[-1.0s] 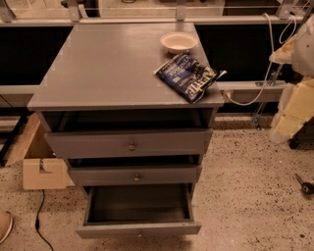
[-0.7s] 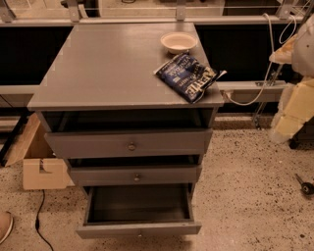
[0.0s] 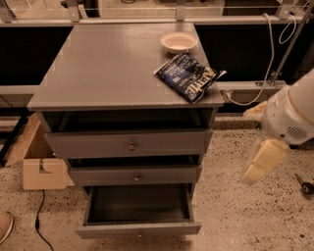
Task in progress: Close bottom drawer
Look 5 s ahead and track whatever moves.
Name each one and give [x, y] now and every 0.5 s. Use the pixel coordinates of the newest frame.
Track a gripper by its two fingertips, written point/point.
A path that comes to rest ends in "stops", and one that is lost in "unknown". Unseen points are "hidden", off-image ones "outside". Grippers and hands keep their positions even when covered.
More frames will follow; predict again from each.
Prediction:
robot gripper with yellow fingers: [244, 114]/[245, 181] [227, 144]/[225, 204] [228, 150]/[224, 208] [215, 179]/[205, 230] [195, 207]/[185, 249] [185, 213]/[175, 249] [175, 219]/[165, 249] [171, 228]/[165, 249] [168, 237]/[165, 249] [168, 241]/[169, 244] [170, 233]/[171, 236]

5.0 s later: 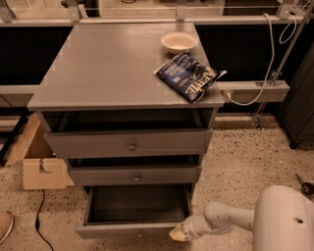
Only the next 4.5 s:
grey drawer with knob: [139, 211] [139, 208] [139, 205] [139, 203] [139, 202] [139, 200] [139, 195] [139, 192] [139, 189] [139, 189]
robot gripper with yellow fingers: [170, 233]/[171, 236] [169, 230]/[170, 233] [168, 227]/[169, 230] [167, 225]/[169, 228] [168, 222]/[169, 225] [168, 216]/[169, 219] [167, 209]/[168, 212] [168, 203]/[169, 205] [169, 198]/[170, 200] [169, 198]/[170, 200]

